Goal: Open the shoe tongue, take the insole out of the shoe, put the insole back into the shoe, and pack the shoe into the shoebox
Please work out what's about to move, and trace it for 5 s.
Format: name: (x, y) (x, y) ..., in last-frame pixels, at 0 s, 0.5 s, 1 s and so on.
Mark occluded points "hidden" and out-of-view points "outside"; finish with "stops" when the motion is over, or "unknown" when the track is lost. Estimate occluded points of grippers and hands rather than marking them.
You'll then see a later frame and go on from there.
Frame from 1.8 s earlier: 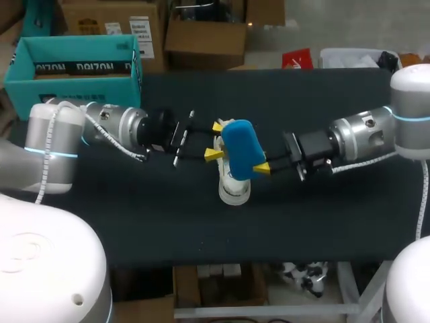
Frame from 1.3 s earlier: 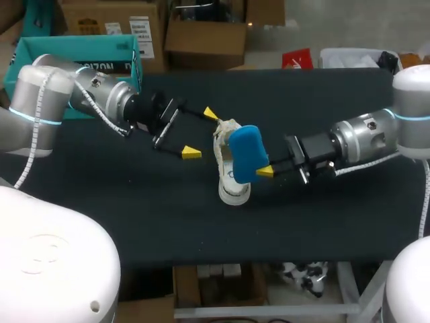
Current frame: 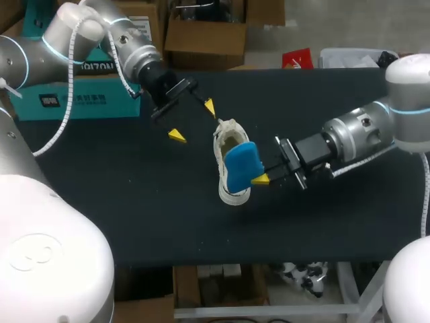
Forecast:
blue and white insole: (243, 167) (242, 168) (241, 168) (241, 169) (235, 166) (231, 163) (228, 162) (226, 162) (223, 163) stops
robot's left gripper: (197, 122) (196, 122) (197, 122) (197, 123) (198, 122) (192, 142) (198, 152) (198, 153) (200, 161) (210, 162) (212, 161)
robot's right gripper: (256, 180) (254, 181) (252, 180) (251, 180) (250, 177) (241, 172) (241, 169) (240, 171) stops

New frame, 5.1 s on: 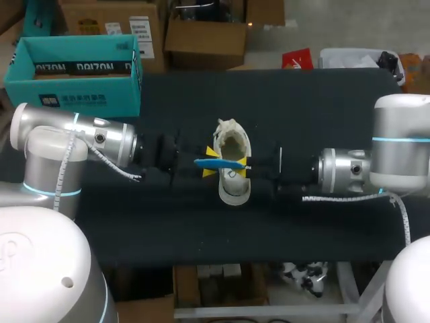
blue and white insole: (222, 165) (222, 167) (225, 169) (227, 169) (226, 168) (223, 166) (224, 166) (227, 166) (229, 166) stops
robot's left gripper: (212, 162) (214, 162) (219, 161) (224, 161) (219, 158) (218, 158) (222, 157) (223, 157) stops

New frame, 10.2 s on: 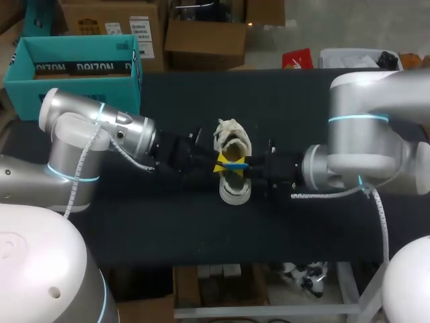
robot's left gripper: (223, 162) (223, 163) (222, 162) (223, 161) (224, 162) (222, 163) (212, 159) (195, 151) (181, 150) (171, 144) (161, 139)
robot's right gripper: (239, 169) (237, 173) (239, 170) (239, 171) (237, 172) (236, 172) (236, 178) (235, 185) (230, 181) (224, 176) (227, 185)

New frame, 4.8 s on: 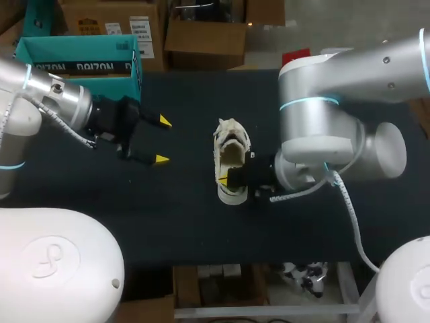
robot's left gripper: (163, 140) (161, 140) (161, 146) (164, 148) (172, 151) (176, 150) (193, 159) (205, 154) (211, 155) (213, 151) (213, 148)
robot's right gripper: (225, 182) (226, 184) (230, 175) (238, 164) (264, 159) (274, 150) (293, 148) (302, 150) (315, 152) (321, 158) (324, 159)

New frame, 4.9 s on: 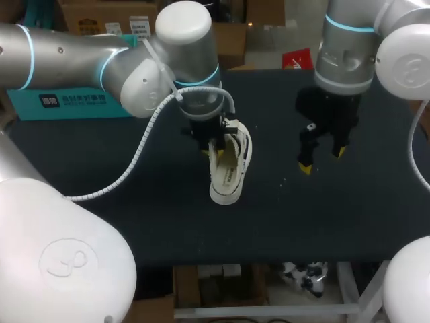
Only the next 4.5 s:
white and black sneaker: (230, 161) (226, 159) (212, 157) (197, 139) (165, 107) (108, 54) (78, 36) (67, 43) (70, 58) (73, 69)
blue and white insole: (230, 163) (227, 161) (212, 161) (196, 144) (163, 112) (105, 60) (76, 43) (66, 50) (69, 65) (73, 75)
robot's left gripper: (213, 148) (214, 144) (203, 142) (188, 136) (159, 80) (92, 23) (60, 13) (60, 26) (64, 42) (71, 58)
robot's right gripper: (323, 159) (325, 161) (329, 156) (343, 153) (341, 148) (340, 147) (334, 141) (337, 140) (334, 134) (333, 133)

